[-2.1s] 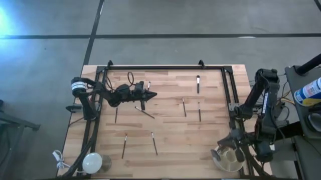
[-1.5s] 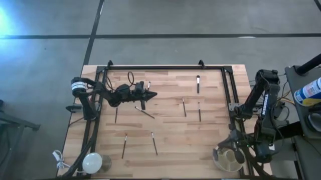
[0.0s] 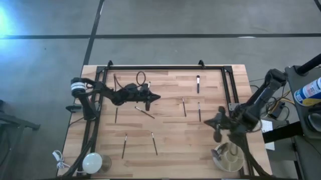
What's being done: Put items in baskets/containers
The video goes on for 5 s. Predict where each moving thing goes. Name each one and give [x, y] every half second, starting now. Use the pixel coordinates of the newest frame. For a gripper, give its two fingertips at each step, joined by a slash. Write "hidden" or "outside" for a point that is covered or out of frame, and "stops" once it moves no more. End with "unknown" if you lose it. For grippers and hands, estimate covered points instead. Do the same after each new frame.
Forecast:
thin brown makeup brush: [124, 146] [124, 146] [124, 146] [124, 146] [124, 146] [125, 144] [131, 133] [151, 115] [158, 110] [160, 108] [160, 107]
robot's left gripper: [161, 97]/[161, 97] [150, 99]/[150, 99] [132, 114]/[133, 115] [124, 130]/[128, 131] [125, 136]/[129, 136] [126, 135]/[126, 135] [133, 124]/[133, 124] [153, 111]/[153, 111] [160, 106]/[160, 106] stops
robot's right gripper: [204, 122]/[204, 122] [186, 108]/[186, 108] [177, 97]/[177, 97] [175, 97]/[175, 97] [176, 97]/[176, 97] [176, 98]/[176, 98] [176, 97]/[176, 97] [175, 101]/[175, 101] [168, 108]/[168, 105] [159, 109]/[159, 105] [159, 108]/[159, 105]

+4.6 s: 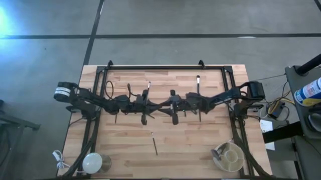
thin brown makeup brush: [160, 107] [160, 107] [165, 111] [176, 117] [196, 128] [216, 139] [224, 145] [224, 148] stops
robot's left gripper: [161, 106]/[161, 106] [161, 105]/[161, 105] [161, 103]/[161, 103] [159, 103]/[159, 103] [159, 103]/[159, 103] [159, 102]/[159, 102] [159, 102]/[159, 102] [158, 102]/[158, 102] [154, 98]/[154, 98] stops
robot's right gripper: [158, 109]/[158, 105] [158, 108]/[158, 105] [159, 107]/[159, 107] [179, 117]/[179, 117] [211, 130]/[211, 130] [222, 139]/[222, 139] [221, 141]/[221, 139] [212, 128]/[211, 125] [199, 111]/[199, 111] [188, 96]/[188, 96] [182, 95]/[184, 93]

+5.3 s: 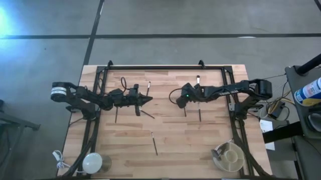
robot's right gripper: [181, 96]/[184, 94] [182, 96]/[185, 95] [183, 97]/[185, 96] [183, 97]/[183, 97] [180, 94]/[180, 94] [182, 93]/[182, 93] [183, 95]/[183, 95] [177, 102]/[178, 101] [174, 106]/[177, 102] [173, 108]/[175, 104] [174, 110]/[177, 106]

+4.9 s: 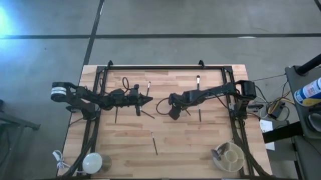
thin black makeup brush: [183, 107] [184, 107] [185, 107] [186, 106] [188, 105] [180, 105] [171, 101] [166, 99] [165, 99] [165, 100] [166, 101]
robot's left gripper: [153, 99]/[153, 99] [153, 98]/[153, 98] [153, 98]/[153, 98] [153, 98]/[153, 98] [153, 98]/[153, 98] [155, 95]/[155, 98] [160, 98]/[161, 101] [165, 99]/[165, 102] [167, 98]/[167, 100] [167, 100]/[167, 100] [169, 102]/[169, 102]
robot's right gripper: [174, 109]/[177, 106] [173, 110]/[176, 107] [179, 102]/[182, 99] [181, 100]/[183, 99] [181, 100]/[181, 100] [174, 99]/[174, 99] [168, 95]/[168, 95] [164, 94]/[164, 93] [164, 94]/[164, 93] [168, 95]/[169, 93] [165, 97]/[166, 93]

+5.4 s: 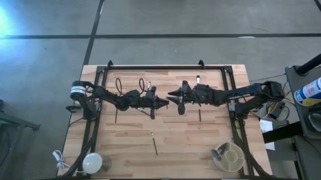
thin black makeup brush: [167, 102] [167, 102] [167, 102] [178, 110] [203, 125] [222, 136] [222, 139] [221, 142] [221, 144] [220, 144] [222, 146]
robot's right gripper: [167, 97]/[168, 94] [166, 99]/[168, 93] [164, 97]/[165, 97] [182, 110]/[182, 110] [206, 121]/[206, 121] [224, 134]/[224, 134] [226, 138]/[226, 138] [223, 138]/[223, 134] [218, 136]/[218, 135] [217, 139]/[217, 139] [217, 140]/[217, 140]

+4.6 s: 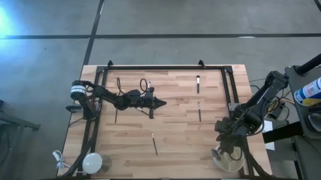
thick black makeup brush: [198, 84] [198, 84] [198, 84] [198, 84] [198, 84] [198, 84] [190, 88] [183, 92] [175, 96] [174, 98] [175, 103]
robot's left gripper: [167, 103]/[167, 103] [166, 103]/[166, 103] [165, 103]/[165, 103] [165, 102]/[165, 102] [164, 102]/[164, 102] [164, 102]/[164, 102] [164, 100]/[164, 100] [169, 95]/[169, 97] [173, 89]/[174, 92] [173, 91]/[173, 91] [175, 96]/[175, 96]
robot's right gripper: [217, 140]/[217, 140] [217, 138]/[217, 138] [200, 116]/[200, 116] [199, 86]/[201, 86] [195, 82]/[199, 81] [196, 84]/[197, 84] [194, 92]/[194, 92] [182, 94]/[182, 94] [174, 97]/[175, 96] [173, 99]/[174, 96] [172, 103]/[173, 98]

